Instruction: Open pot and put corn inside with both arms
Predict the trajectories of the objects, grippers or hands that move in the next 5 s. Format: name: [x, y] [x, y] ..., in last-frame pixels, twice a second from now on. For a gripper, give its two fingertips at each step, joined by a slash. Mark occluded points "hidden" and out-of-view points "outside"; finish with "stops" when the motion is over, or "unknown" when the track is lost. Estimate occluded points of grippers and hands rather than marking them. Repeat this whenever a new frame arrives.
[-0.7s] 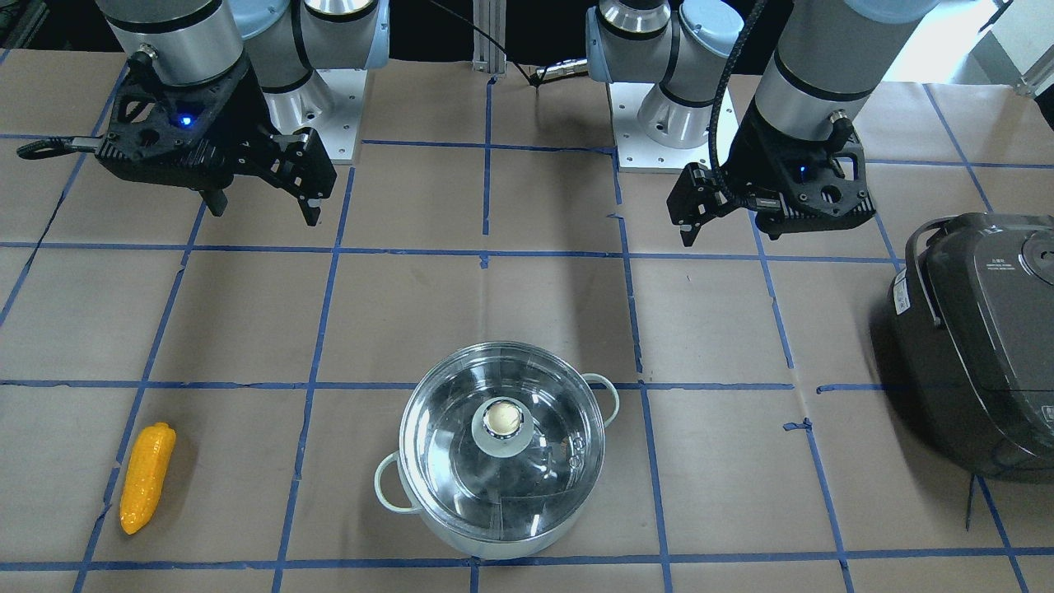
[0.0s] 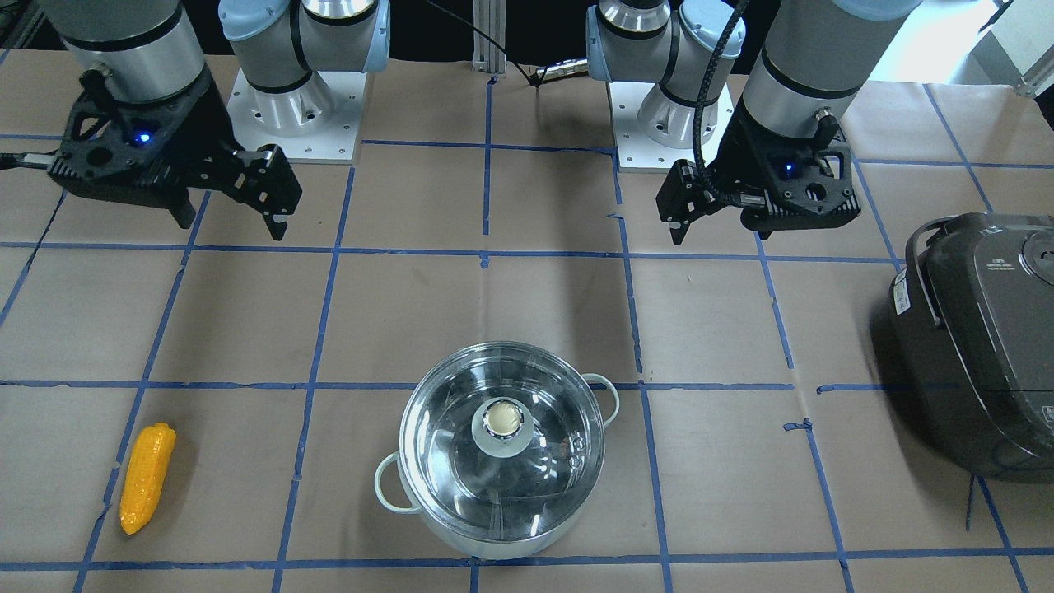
yellow corn cob: [147, 476] [147, 476] [147, 476] [144, 469] [137, 447] [130, 426] [250, 442] [373, 460] [497, 478] [496, 469] [494, 460]
glass pot lid: [502, 438] [502, 438] [502, 438] [502, 438] [502, 438] [502, 438] [595, 439] [691, 440] [787, 441] [771, 458] [755, 475]
robot's left gripper: [755, 236]/[677, 240] [757, 238]/[677, 233] [750, 287]/[668, 280] [628, 404]/[545, 398] [547, 433]/[473, 429] [520, 429]/[480, 428] [547, 401]/[504, 399] [769, 390]/[726, 390] [821, 430]/[784, 431] [792, 467]/[758, 468] [782, 478]/[749, 480]
robot's right gripper: [275, 238]/[191, 226] [140, 356]/[72, 338] [145, 473]/[88, 457] [169, 478]/[125, 468] [142, 474]/[116, 468] [156, 430]/[123, 426] [268, 402]/[232, 401] [417, 435]/[383, 436] [512, 462]/[481, 463] [508, 453]/[481, 453] [526, 449]/[465, 449]

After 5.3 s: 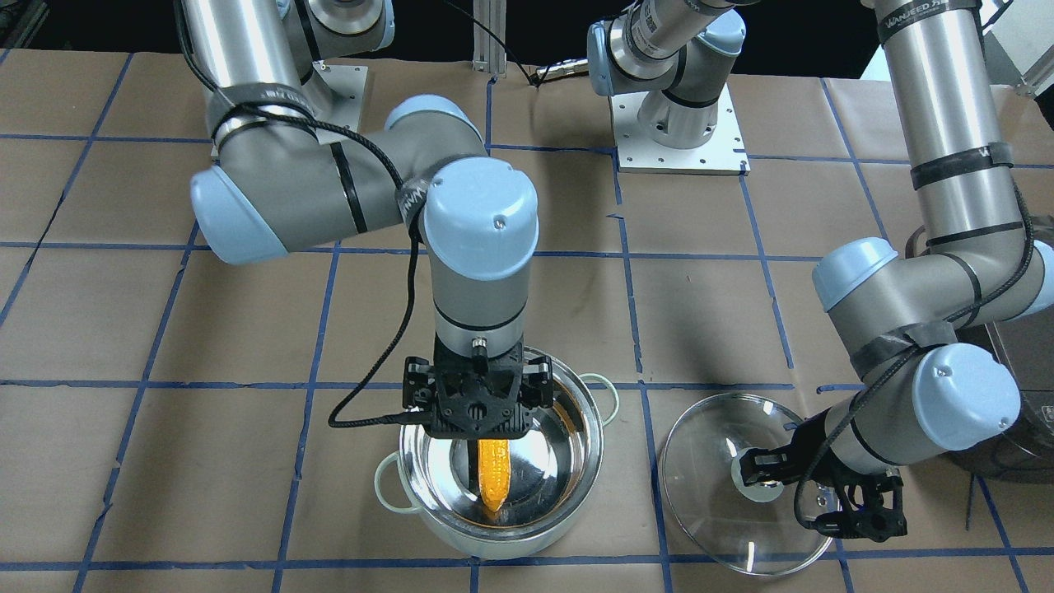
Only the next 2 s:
robot's left gripper: [777, 478]/[745, 479] [794, 470]/[735, 474] [816, 366]/[745, 366] [810, 260]/[733, 254] [787, 237]/[710, 228]
robot's right gripper: [515, 417]/[437, 416] [347, 306]/[267, 298] [285, 227]/[216, 218] [275, 216]/[185, 206] [275, 216]/[185, 206]

